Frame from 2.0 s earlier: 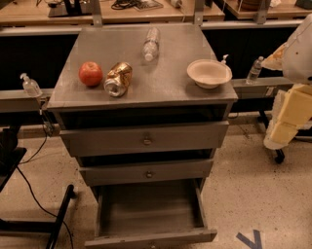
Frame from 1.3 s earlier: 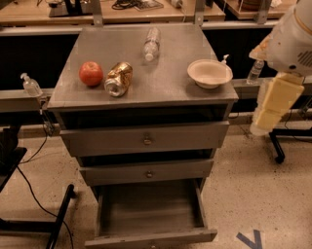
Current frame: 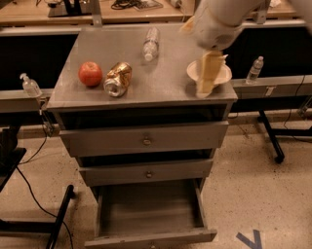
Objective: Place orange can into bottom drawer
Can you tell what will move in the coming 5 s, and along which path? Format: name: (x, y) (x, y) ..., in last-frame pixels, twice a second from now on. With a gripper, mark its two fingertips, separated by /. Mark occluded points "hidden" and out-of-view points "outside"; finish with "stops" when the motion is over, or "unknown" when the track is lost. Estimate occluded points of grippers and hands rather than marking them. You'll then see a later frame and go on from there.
orange soda can: (118, 79) (118, 79) (118, 79) (118, 79) (118, 79) (119, 79) (119, 79) (126, 76) (143, 70) (147, 76) (151, 81)
robot gripper with yellow fingers: (180, 31)/(202, 96) (128, 46)/(172, 94) (94, 58)/(151, 93) (85, 63)/(143, 87) (89, 70)/(136, 84) (100, 78)/(130, 84) (106, 81)/(131, 85) (115, 75)/(134, 81) (133, 65)/(150, 75) (138, 68)/(151, 82) (144, 70)/(153, 90)

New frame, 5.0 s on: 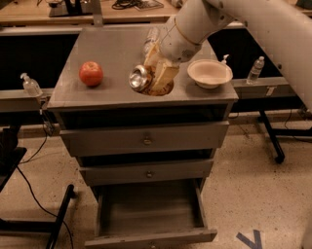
orange soda can: (151, 81) (149, 85) (135, 95) (124, 104) (131, 113) (140, 140) (150, 167) (150, 175) (155, 179) (158, 191) (158, 203)
robot gripper with yellow fingers: (144, 70)/(153, 90) (142, 74)/(151, 94) (130, 81)/(134, 107) (121, 88)/(121, 117) (128, 99)/(129, 124) (140, 127)/(139, 151) (153, 155)/(149, 178) (153, 165)/(149, 185) (159, 169)/(155, 188) (162, 182)/(156, 198) (162, 196)/(156, 209)

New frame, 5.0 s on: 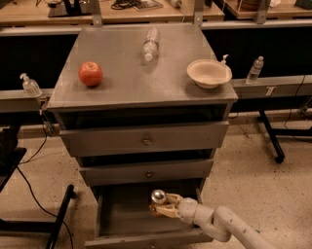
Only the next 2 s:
orange soda can: (158, 203) (157, 208) (158, 209) (158, 211) (157, 214)
robot gripper with yellow fingers: (162, 196)/(156, 209) (161, 201)/(155, 212) (163, 203)/(156, 213) (164, 201)/(154, 213) (166, 198)/(153, 213)

